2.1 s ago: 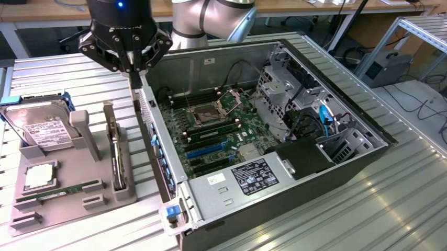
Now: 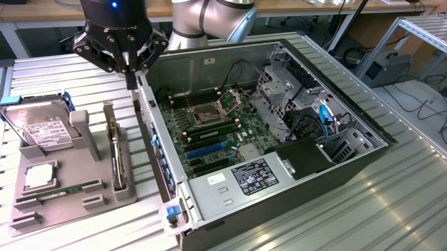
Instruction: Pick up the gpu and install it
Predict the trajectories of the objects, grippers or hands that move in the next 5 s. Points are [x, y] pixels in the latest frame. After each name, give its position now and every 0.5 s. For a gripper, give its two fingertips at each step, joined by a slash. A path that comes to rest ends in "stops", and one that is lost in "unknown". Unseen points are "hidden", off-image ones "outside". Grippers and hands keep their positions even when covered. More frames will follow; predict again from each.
gripper: [133, 86]/[133, 86] [132, 86]/[132, 86] [131, 86]/[131, 86] [130, 87]/[130, 87] [130, 87]/[129, 87] [129, 87]/[128, 87] [128, 87]/[127, 87] [127, 87]/[126, 87] stops

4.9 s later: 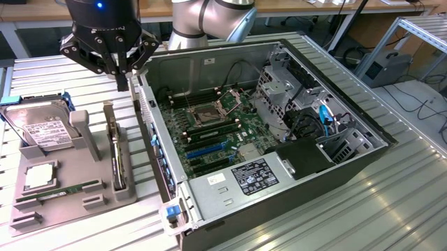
gripper: [124, 88]/[124, 88] [123, 88]/[123, 88] [122, 88]/[122, 88] [121, 88]/[121, 88] [120, 88]/[120, 88] [119, 88]/[118, 89] [118, 89]/[117, 89] [117, 89]/[116, 89] [116, 89]/[116, 89] stops

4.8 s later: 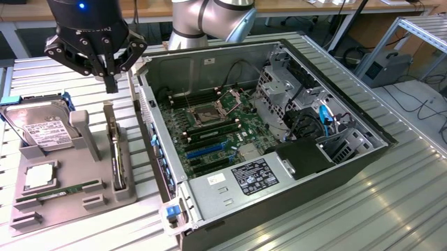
gripper: [113, 89]/[113, 89] [111, 90]/[111, 90] [110, 90]/[110, 90] [109, 90]/[109, 90] [108, 90]/[108, 90] [107, 91]/[107, 91] [105, 91]/[105, 91] [103, 91]/[103, 91] [101, 91]/[101, 92] stops

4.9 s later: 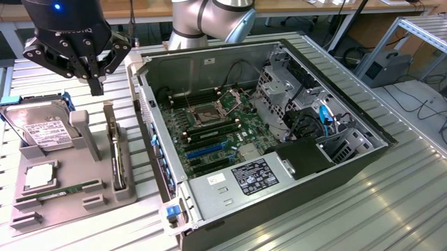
gripper: [99, 92]/[98, 92] [98, 93]/[98, 93] [99, 94]/[98, 94] [99, 97]/[99, 97] [100, 99]/[99, 99] [100, 101]/[100, 101] [100, 103]/[100, 103] [101, 105]/[100, 105] [101, 107]/[101, 107] [101, 109]/[101, 109] [102, 110]/[101, 110]

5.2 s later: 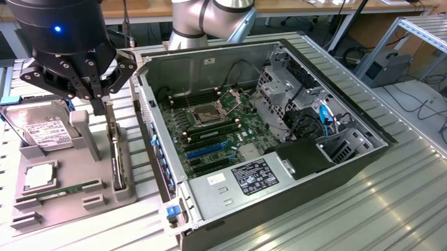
gripper: [102, 111]/[101, 111] [102, 113]/[102, 113] [103, 115]/[102, 115] [103, 116]/[102, 116] [103, 118]/[103, 118] [103, 119]/[103, 119] [104, 121]/[103, 121] [104, 123]/[104, 123] [104, 124]/[104, 124] stops

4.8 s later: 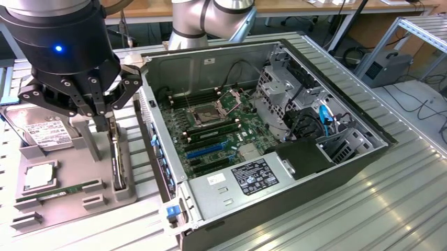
gripper: [105, 127]/[104, 127] [105, 128]/[105, 128] [105, 130]/[105, 130] [106, 132]/[105, 132] [106, 133]/[105, 133] [106, 135]/[106, 135] [107, 137]/[106, 137] [107, 139]/[107, 139] [107, 140]/[107, 140] [108, 142]/[107, 142] [108, 144]/[108, 144]

